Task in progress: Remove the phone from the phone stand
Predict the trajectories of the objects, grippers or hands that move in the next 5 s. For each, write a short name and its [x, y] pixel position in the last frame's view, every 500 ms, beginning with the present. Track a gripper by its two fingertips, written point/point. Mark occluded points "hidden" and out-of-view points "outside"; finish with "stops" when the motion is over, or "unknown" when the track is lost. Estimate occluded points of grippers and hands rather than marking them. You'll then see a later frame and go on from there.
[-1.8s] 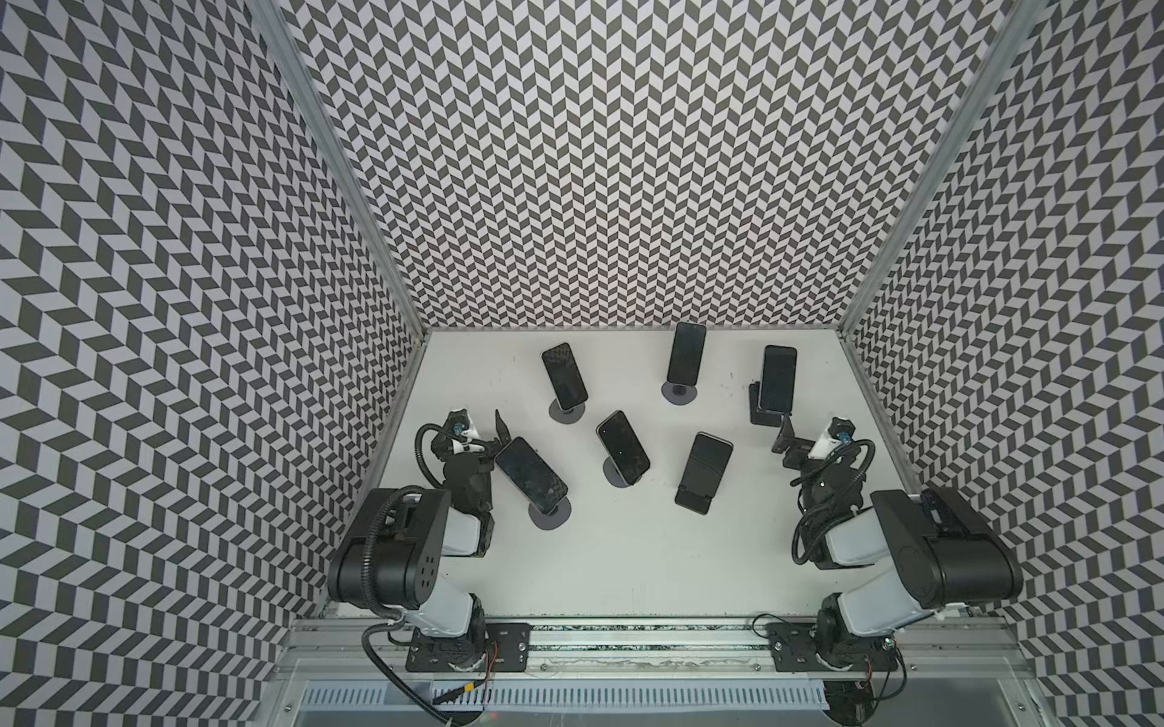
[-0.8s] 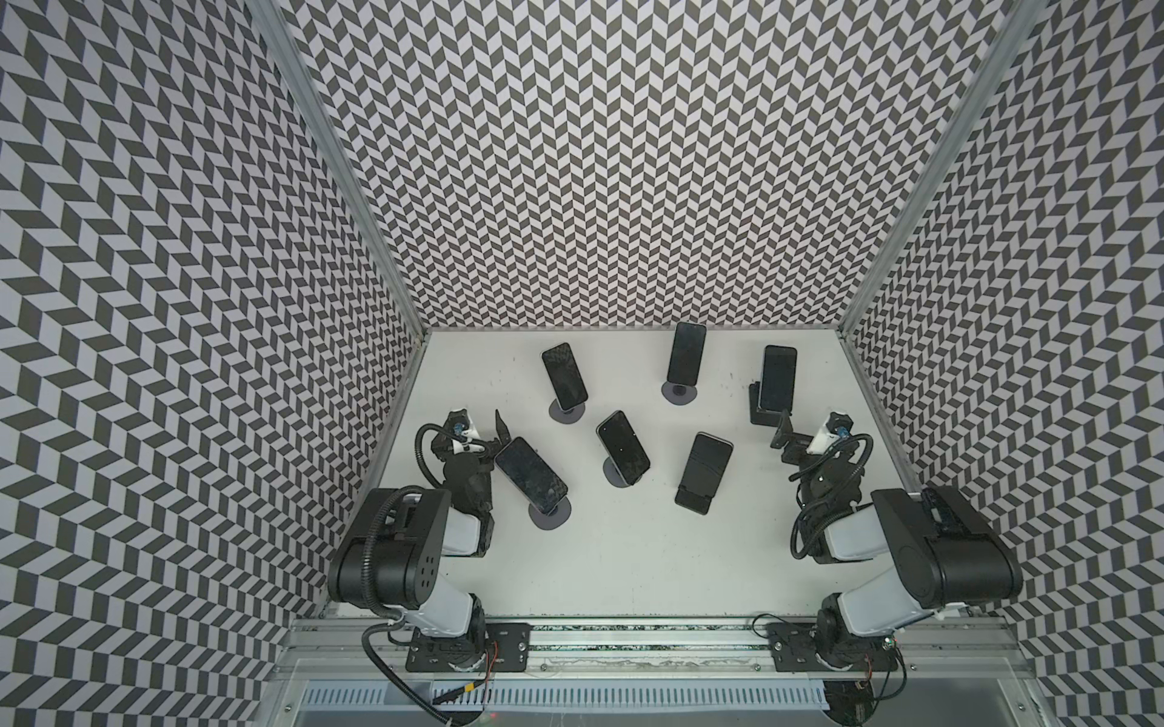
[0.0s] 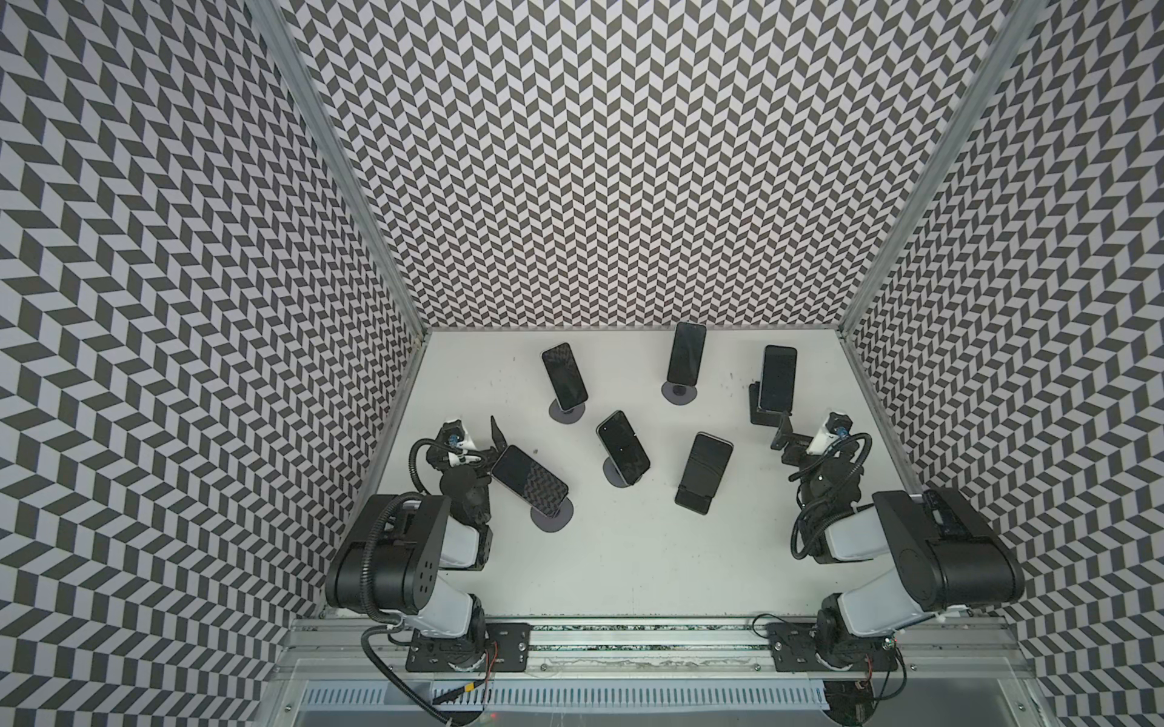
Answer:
left gripper: [446, 420]/[491, 414] [445, 418]/[491, 414] [444, 416]/[491, 410] [441, 410]/[488, 405] [421, 396]/[470, 390] [403, 355]/[455, 349] [426, 319]/[482, 312] [472, 346]/[517, 337] [498, 363]/[527, 360] [481, 383]/[507, 386] [467, 393]/[491, 397]
right gripper: [786, 413]/[831, 413] [787, 411]/[833, 411] [786, 409]/[831, 409] [786, 409]/[831, 409] [790, 390]/[840, 390] [791, 336]/[846, 329] [769, 286]/[820, 293] [675, 322]/[715, 320] [604, 382]/[640, 360] [589, 412]/[623, 384] [573, 438]/[605, 413]

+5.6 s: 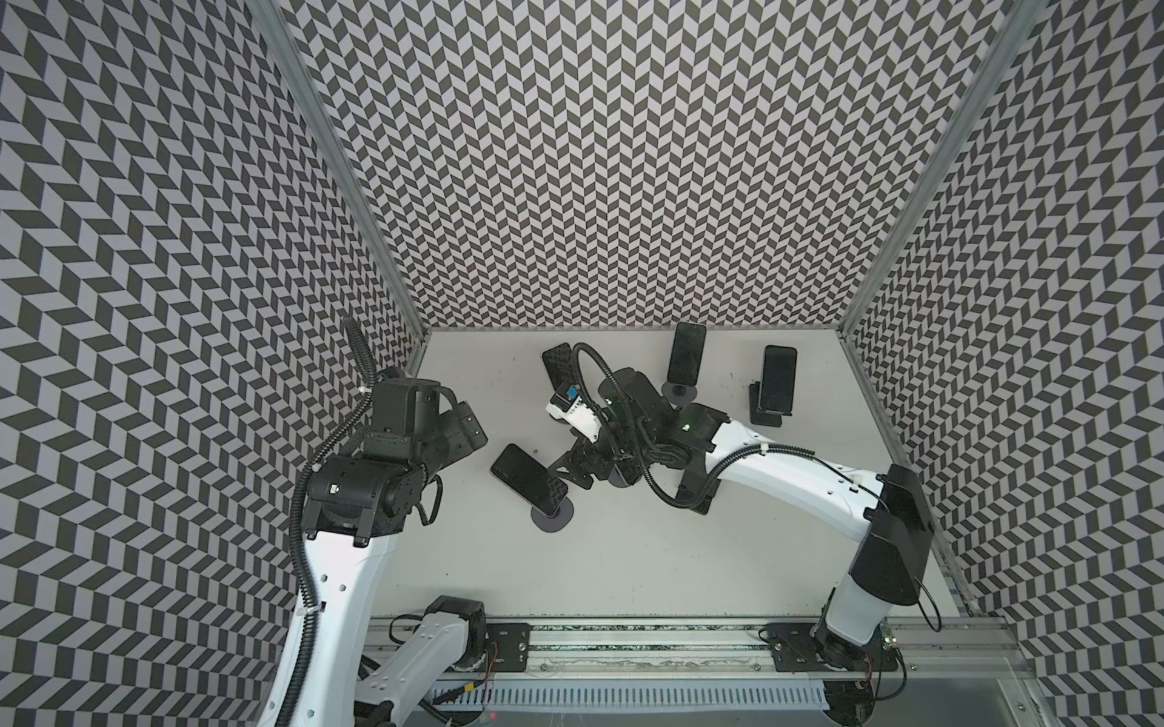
left gripper: [451, 403]/[473, 409] [460, 422]/[482, 427] [465, 430]/[487, 433] [463, 426]/[485, 427] [461, 423]/[483, 424] [458, 422]/[481, 425] [456, 422]/[479, 426] [451, 423]/[474, 428] [446, 423]/[468, 428] [439, 427]/[460, 431] [439, 432]/[461, 434]
right gripper: [553, 469]/[584, 449] [534, 472]/[563, 452] [521, 476]/[549, 456] [523, 483]/[549, 463] [524, 488]/[549, 468] [524, 491]/[549, 470] stops

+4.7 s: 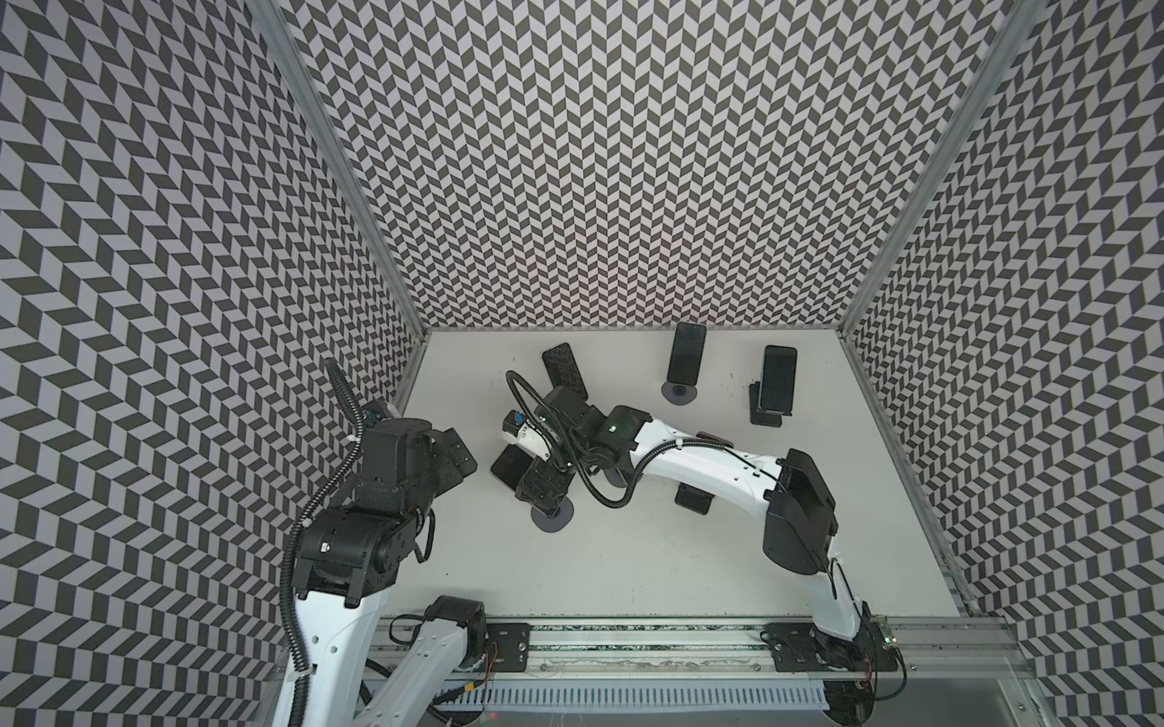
right gripper: [516, 493]/[544, 469] [514, 492]/[544, 469] [513, 491]/[543, 469] [511, 491]/[542, 467] [511, 491]/[542, 467] [513, 492]/[541, 468] [516, 490]/[539, 469] [518, 489]/[538, 469] [518, 488]/[538, 468] [517, 483]/[538, 463] [515, 468]/[540, 448]

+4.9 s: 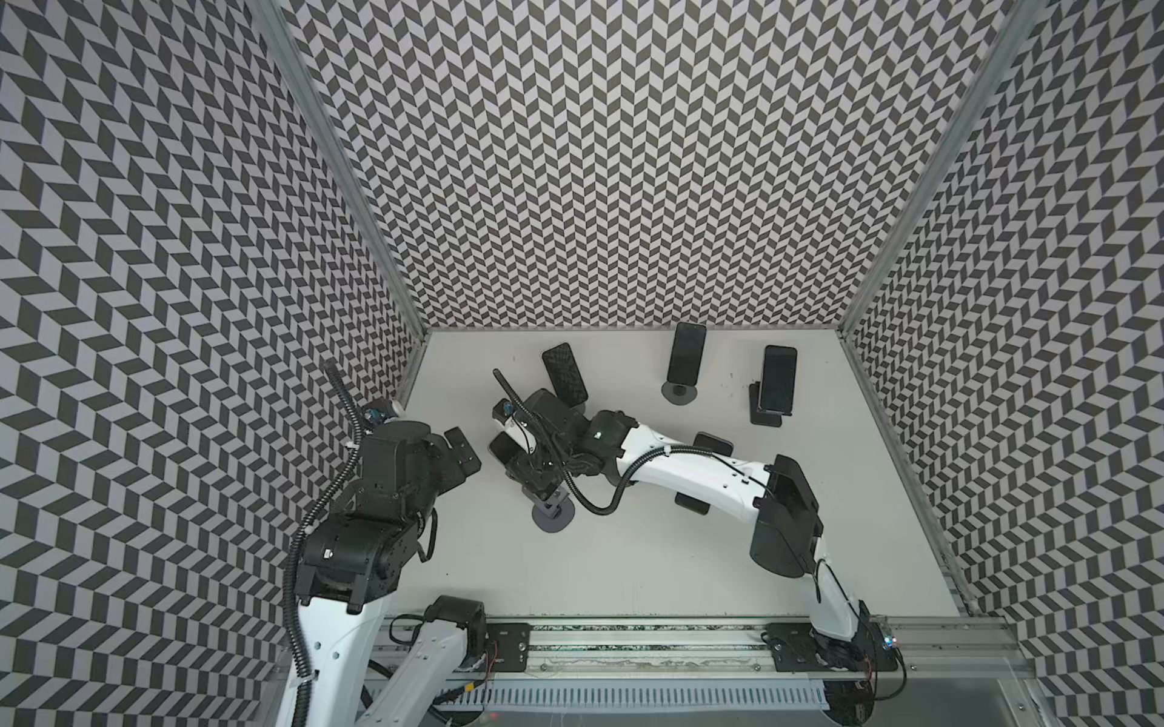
black smartphone: [526, 463] [558, 428] [604, 406] [653, 410] [733, 417] [784, 434] [797, 446] [789, 453] [778, 461] [780, 473] [789, 478]
left gripper: [438, 433]/[460, 429] [459, 406]/[482, 401] [489, 379]/[516, 372] [531, 370]/[560, 362] [593, 373]/[622, 368] [645, 382]/[677, 382] [661, 392]/[695, 397] [660, 396]/[693, 403] [659, 396]/[692, 402] [654, 399]/[683, 403] [644, 397]/[670, 397]
right gripper: [513, 474]/[536, 454] [542, 440]/[572, 420] [588, 416]/[620, 399] [634, 417]/[669, 403] [712, 419]/[751, 413] [764, 432]/[804, 429] [777, 442]/[817, 441] [768, 449]/[809, 449] [758, 454]/[798, 455] [761, 464]/[800, 468] [771, 469]/[809, 476]

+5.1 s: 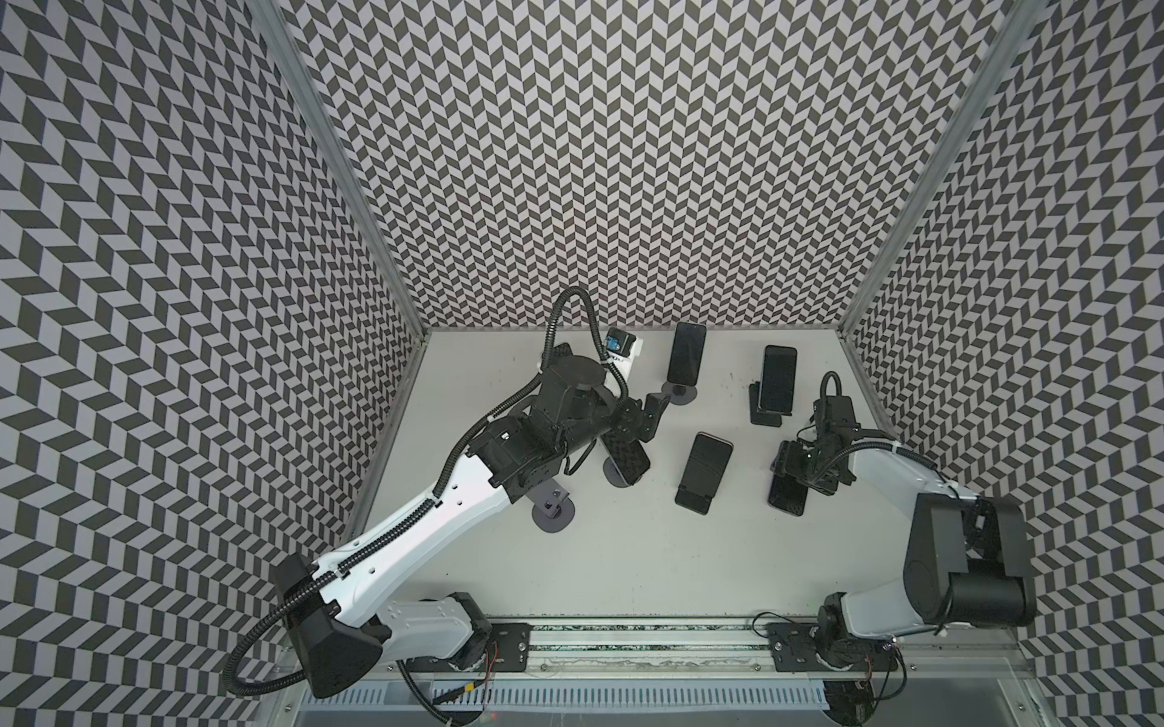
left gripper: [642, 396]/[667, 394] [635, 393]/[662, 389] [626, 387]/[655, 382] [621, 384]/[650, 380] [616, 382]/[645, 377] [611, 381]/[639, 375] [607, 380]/[634, 373] [604, 379]/[631, 372] stops

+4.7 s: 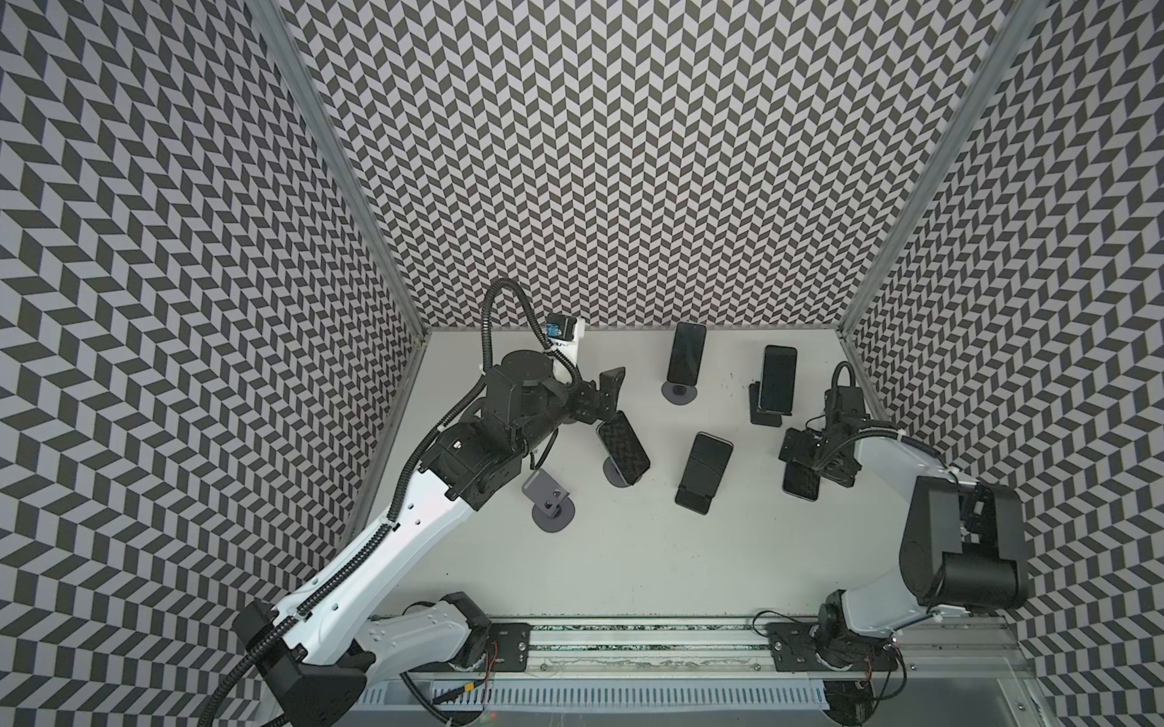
left gripper: [598, 376]/[626, 367] [597, 378]/[624, 371] [595, 378]/[622, 373] [593, 380]/[620, 374] [591, 382]/[618, 378] [590, 383]/[616, 380] [587, 383]/[611, 381] [590, 398]/[615, 394] [600, 428]/[629, 419] [606, 460]/[639, 443] [611, 473]/[644, 453]
right gripper: [778, 456]/[829, 465] [782, 453]/[831, 462] [791, 434]/[833, 447] [766, 399]/[796, 410] [737, 389]/[757, 412] [713, 385]/[730, 410] [695, 380]/[714, 405] [692, 393]/[716, 420] [694, 416]/[724, 445] stops

